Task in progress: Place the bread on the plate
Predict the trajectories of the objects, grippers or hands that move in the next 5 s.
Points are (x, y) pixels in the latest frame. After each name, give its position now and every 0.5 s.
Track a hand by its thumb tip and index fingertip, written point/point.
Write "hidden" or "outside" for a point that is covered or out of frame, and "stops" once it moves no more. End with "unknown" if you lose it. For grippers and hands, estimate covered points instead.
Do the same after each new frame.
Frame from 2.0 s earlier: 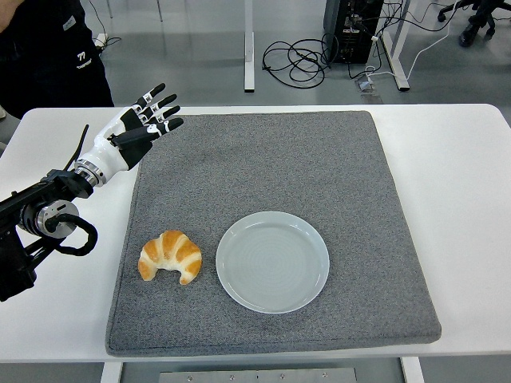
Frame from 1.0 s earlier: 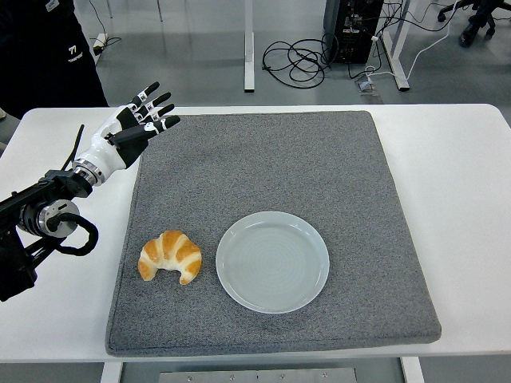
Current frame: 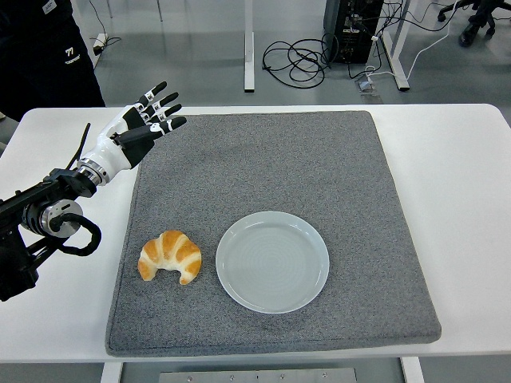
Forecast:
croissant bread: (170, 255) (170, 255) (170, 255) (170, 255) (170, 255) (170, 255) (170, 255) (170, 255) (171, 254) (173, 249) (175, 220)
white and black robot hand: (186, 120)/(166, 82) (191, 125)/(174, 75) (201, 146)/(206, 77) (180, 180)/(211, 102) (164, 226)/(204, 153) (158, 261)/(198, 192) (165, 271)/(203, 202) (171, 277)/(208, 209) (178, 275)/(212, 212) (184, 267)/(208, 235) (186, 236)/(208, 213)

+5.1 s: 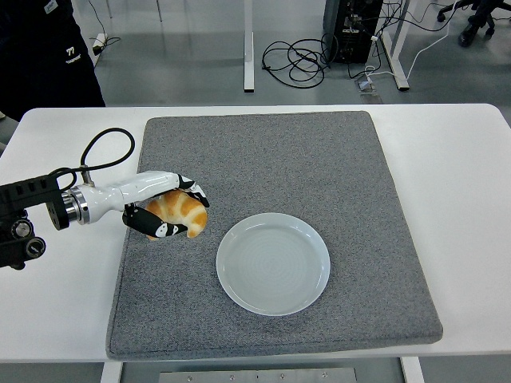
croissant bread: (176, 213) (165, 181) (173, 161) (217, 152) (274, 173) (298, 207) (297, 237) (289, 248) (279, 252) stops
white and black robot hand: (187, 228)/(208, 206) (178, 195)/(199, 172) (186, 177)/(207, 153) (229, 170)/(253, 147) (285, 190)/(311, 170) (308, 224)/(334, 205) (307, 252)/(331, 234) (298, 263)/(322, 245) (287, 267)/(313, 243) (282, 269)/(317, 224) (273, 237)/(301, 182)

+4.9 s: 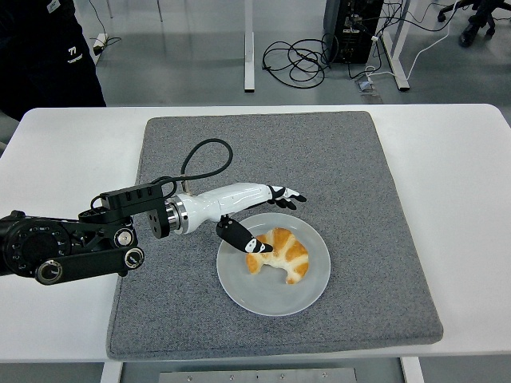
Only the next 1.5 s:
white and black robot hand: (273, 249)/(307, 199) (271, 191)/(279, 119) (236, 129)/(224, 71) (189, 100)/(175, 58)

